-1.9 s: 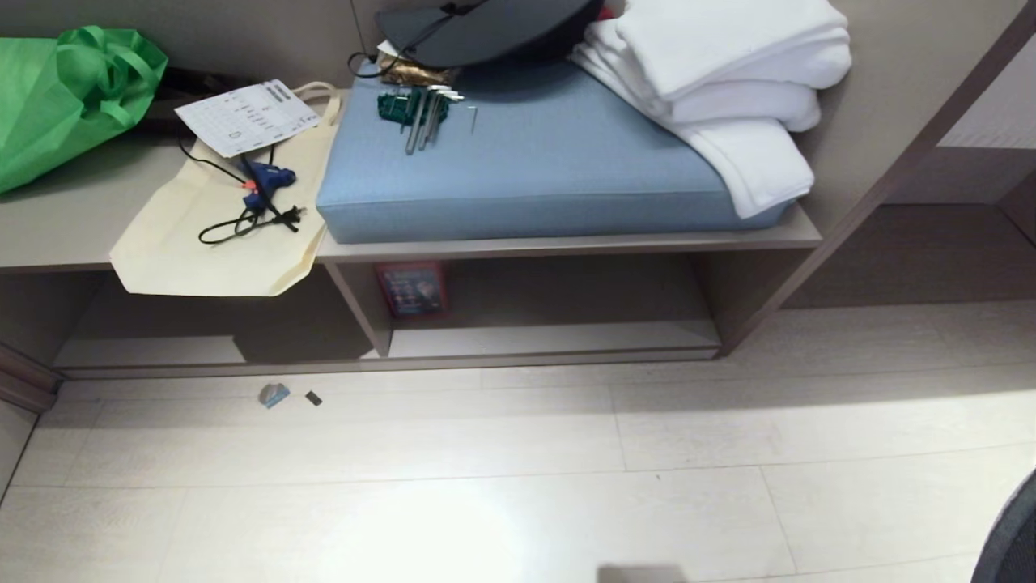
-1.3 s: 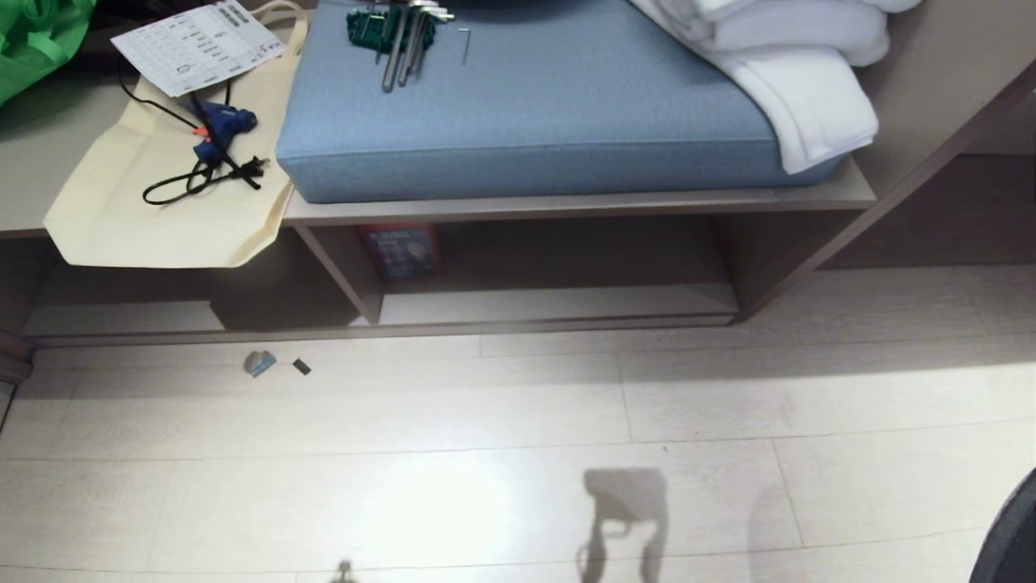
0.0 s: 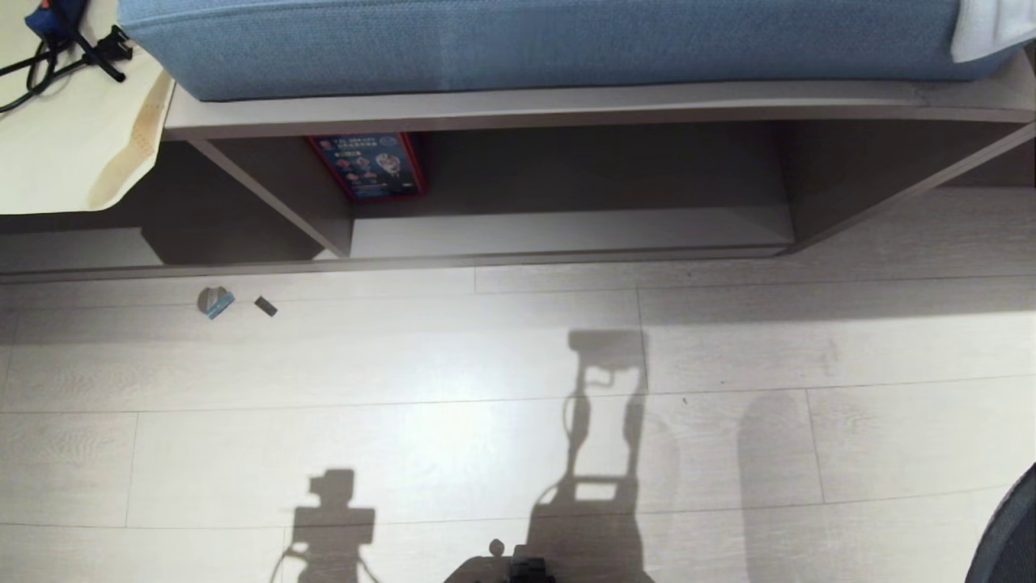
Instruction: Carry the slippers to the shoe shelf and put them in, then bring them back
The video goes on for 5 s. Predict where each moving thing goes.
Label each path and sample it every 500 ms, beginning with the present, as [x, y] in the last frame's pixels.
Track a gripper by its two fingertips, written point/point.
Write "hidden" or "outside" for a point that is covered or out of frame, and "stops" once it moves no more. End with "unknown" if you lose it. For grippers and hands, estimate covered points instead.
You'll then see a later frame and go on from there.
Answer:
dark slipper: [1012, 536] [1012, 536] [1010, 534] [1010, 534] [1010, 534] [1014, 533] [1018, 501] [916, 318] [858, 161] [828, 69] [802, 49]
dark slipper: hidden hidden hidden hidden hidden hidden hidden [967, 314] [905, 160] [894, 69] [880, 49]
robot's right gripper: outside outside outside outside outside outside outside [927, 289]/[930, 289] [875, 145]/[878, 145] [887, 16]/[890, 16] outside

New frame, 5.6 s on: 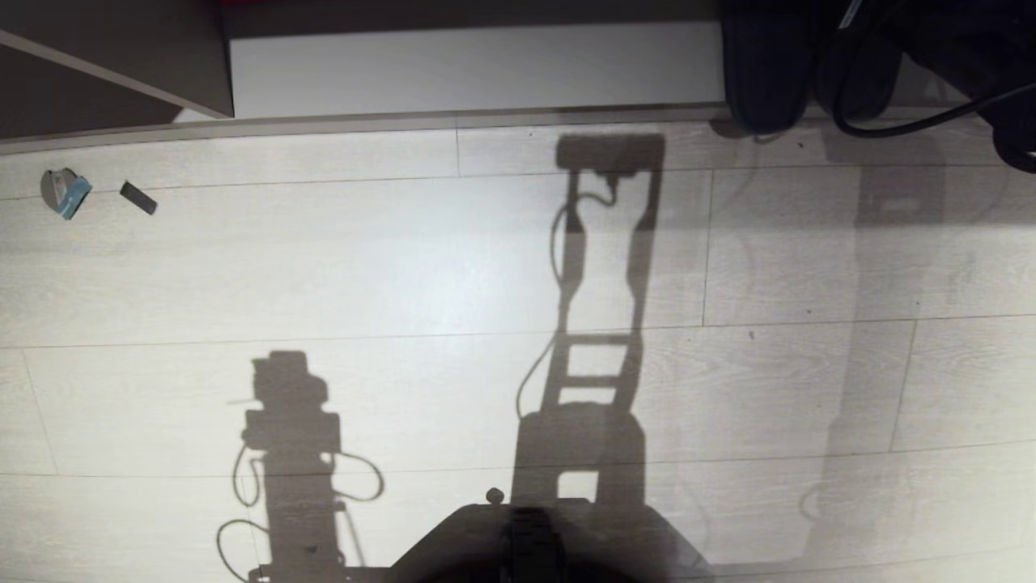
dark slipper: [771, 24] [761, 30] [753, 36] [756, 39] [759, 43] [761, 45] [761, 45] [761, 45] [769, 43] [799, 36] [845, 22]
dark slipper: [863, 24] [877, 25] [890, 26] [899, 25] [908, 24] [915, 23] [915, 23] hidden [915, 23] hidden hidden
robot's right gripper: outside outside outside outside [823, 11]/outside [823, 13]/[905, 1] outside outside outside outside outside

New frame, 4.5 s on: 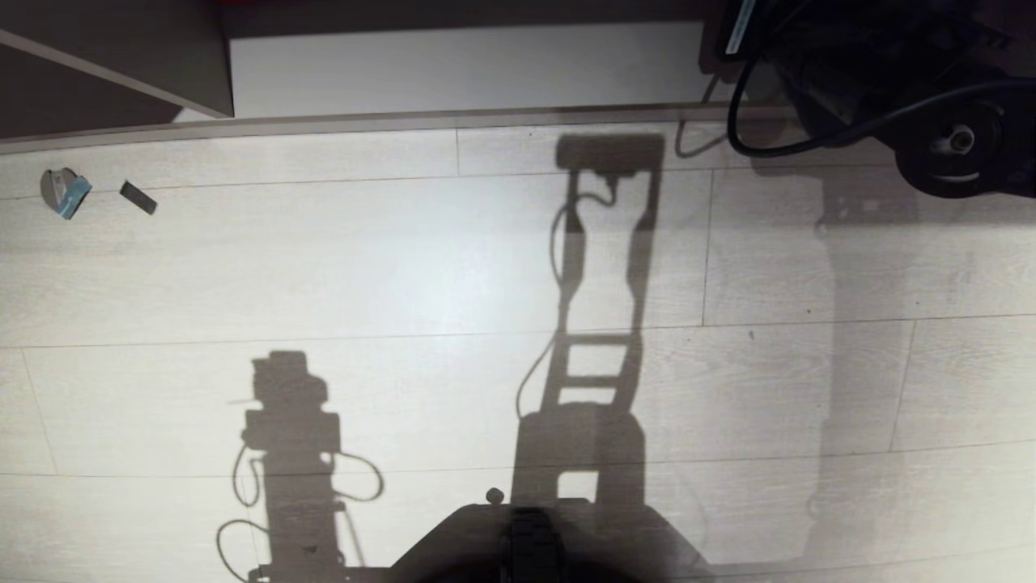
dark slipper: [801, 36] [847, 22] [871, 16] [888, 16] [901, 17] [912, 19] stops
robot's right gripper: outside outside outside outside outside outside outside [996, 58]/[1000, 58] outside outside outside

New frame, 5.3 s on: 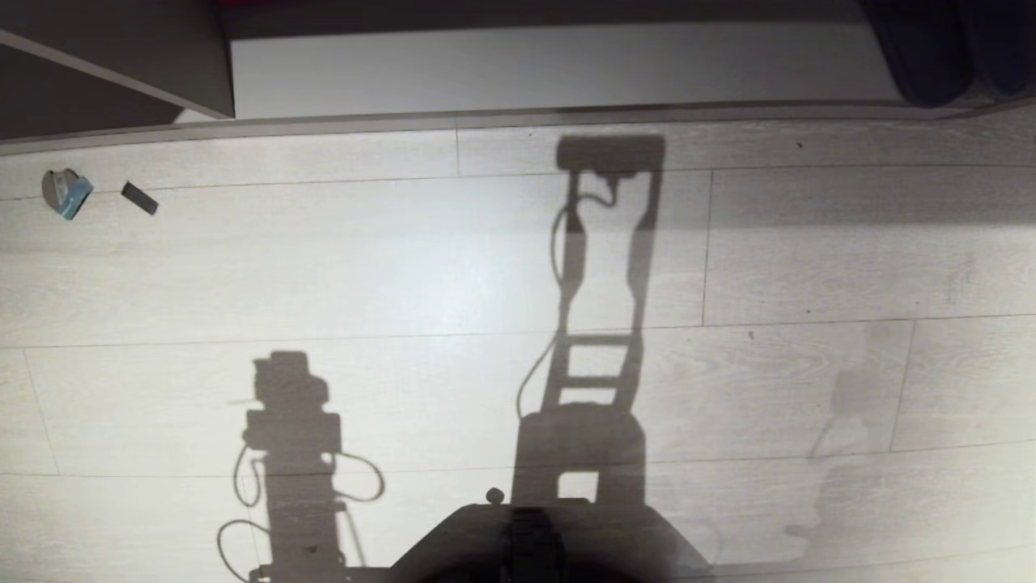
dark slipper: [915, 19] [915, 19] [915, 19] [895, 26] [855, 42] [792, 76] [755, 120] [724, 164] [708, 188] [704, 197] [700, 206]
dark slipper: [991, 19] [991, 19] [991, 19] [974, 23] [930, 38] [859, 71] [813, 115] [776, 158] [758, 181] [752, 190] [745, 200]

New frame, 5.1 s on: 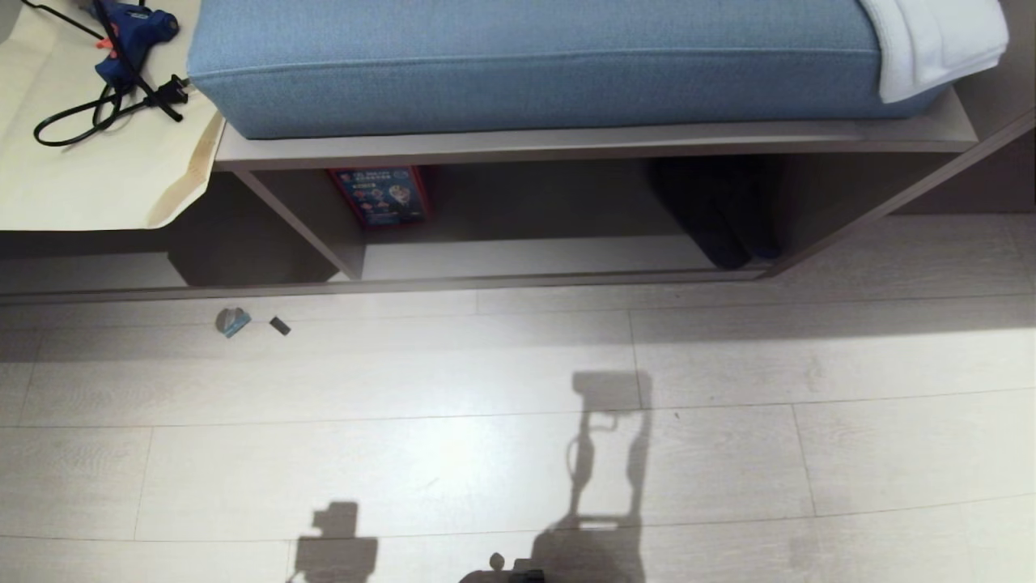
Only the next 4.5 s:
dark slipper: [699, 207] [699, 207] [699, 207] [699, 207] [703, 199] [727, 159] [758, 115] [801, 81] [853, 53] [904, 25]
dark slipper: [745, 201] [745, 201] [745, 201] [745, 201] [749, 194] [780, 154] [817, 110] [866, 77] [923, 51] [979, 25]

